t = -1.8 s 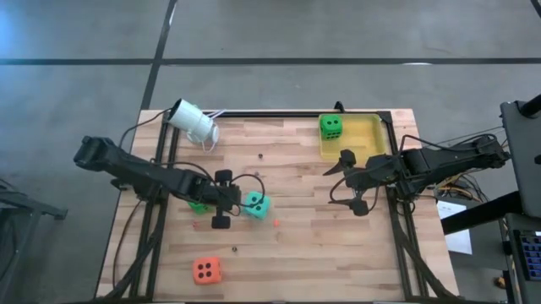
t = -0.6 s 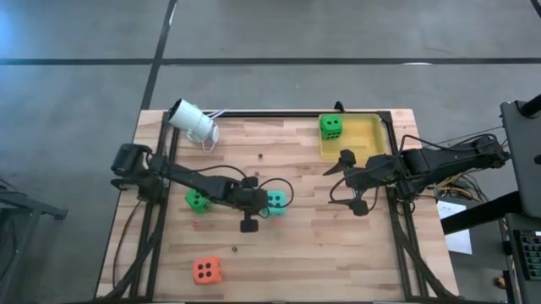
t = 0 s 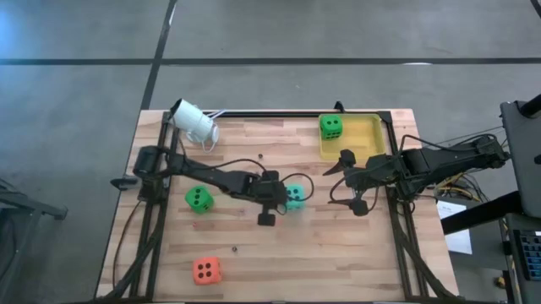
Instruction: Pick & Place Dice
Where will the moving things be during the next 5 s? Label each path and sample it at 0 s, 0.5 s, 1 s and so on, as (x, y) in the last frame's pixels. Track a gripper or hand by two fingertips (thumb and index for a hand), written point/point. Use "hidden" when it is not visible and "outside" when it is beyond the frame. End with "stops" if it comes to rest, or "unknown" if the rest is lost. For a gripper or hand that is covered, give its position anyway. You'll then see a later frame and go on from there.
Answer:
robot's left gripper: (281, 201)/(281, 201) (285, 199)/(285, 199) (270, 182)/(270, 183) (246, 173)/(246, 174) (241, 172)/(241, 173) stops
robot's right gripper: (329, 202)/(324, 177) (329, 202)/(324, 177) (329, 202)/(324, 176) (329, 202)/(324, 176) (328, 202)/(323, 177) (317, 201)/(312, 177) (307, 207)/(301, 184) (299, 211)/(293, 189) (296, 205)/(293, 184) stops

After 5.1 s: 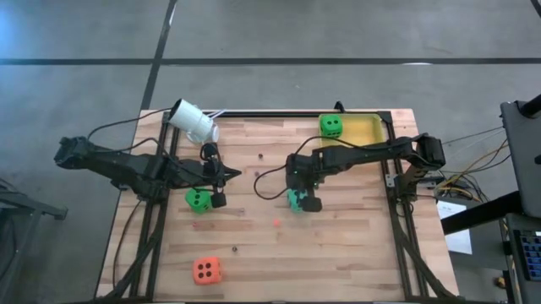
large turquoise die: (299, 199) (299, 200) (299, 201) (300, 202) (299, 202) (298, 202) (297, 201) (296, 202) (294, 201) (300, 188) (318, 154)
robot's right gripper: (299, 206)/(295, 187) (301, 205)/(297, 185) (303, 205)/(297, 185) (306, 208)/(296, 189) (307, 208)/(295, 189) (305, 209)/(294, 191) (304, 210)/(293, 191) (303, 212)/(293, 194) (299, 211)/(291, 194) (304, 197)/(298, 179) (318, 161)/(323, 144)

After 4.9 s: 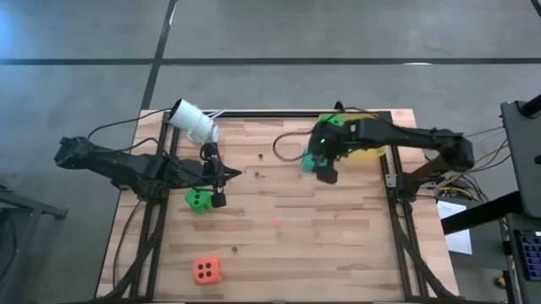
large turquoise die: (314, 160) (334, 126) (351, 119) (358, 118) (356, 121) (350, 122) stops
robot's right gripper: (315, 169)/(318, 150) (332, 136)/(348, 126) (348, 122)/(366, 119) (347, 121)/(364, 121) (347, 121)/(364, 121) (340, 125)/(356, 124) stops

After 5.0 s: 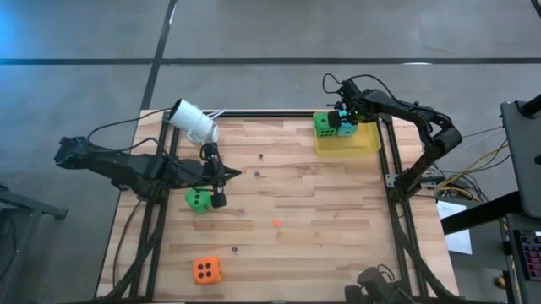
robot's left gripper: (241, 172)/(241, 173) (241, 172)/(241, 173) (241, 172)/(241, 173) (241, 172)/(241, 173) (241, 172)/(241, 173) (241, 172)/(241, 173) (241, 172)/(241, 173) (234, 177)/(234, 177) (208, 175)/(208, 175) (193, 175)/(193, 175) (192, 184)/(192, 184)
robot's right gripper: (336, 124)/(355, 122) (338, 119)/(357, 117) (337, 113)/(355, 109) (329, 124)/(346, 114) (320, 145)/(332, 130) (317, 166)/(323, 145) (319, 189)/(320, 166) (319, 195)/(319, 172) stops

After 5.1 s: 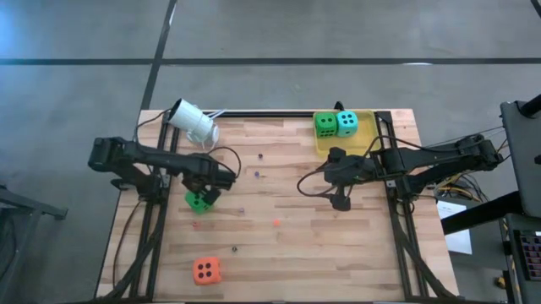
large green die: (199, 200) (202, 204) (206, 208) (221, 215) (239, 222) (248, 225) (250, 225) (259, 221) (270, 215) stops
robot's left gripper: (192, 185)/(193, 186) (213, 192)/(214, 193) (186, 190)/(187, 191) (207, 210)/(208, 210) (239, 213)/(239, 214) (218, 230)/(218, 230) (229, 238)/(229, 239) (252, 223)/(252, 223) (253, 207)/(253, 207) (263, 232)/(263, 232) (265, 229)/(265, 230)

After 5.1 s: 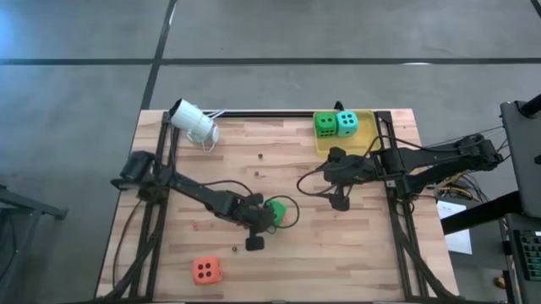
large green die: (273, 213) (285, 191) (288, 188) stops
human hand: outside outside (76, 172)/(83, 181) (105, 110)/(111, 119) outside outside outside outside outside outside outside
robot's left gripper: (267, 224)/(267, 225) (275, 191)/(275, 191) (266, 185)/(266, 185) (251, 191)/(251, 191) (246, 189)/(246, 189) stops
robot's right gripper: (317, 195)/(317, 172) (317, 195)/(317, 172) (317, 195)/(317, 171) (311, 196)/(311, 172) (293, 199)/(293, 176) (284, 199)/(284, 178) (286, 194)/(286, 174) stops

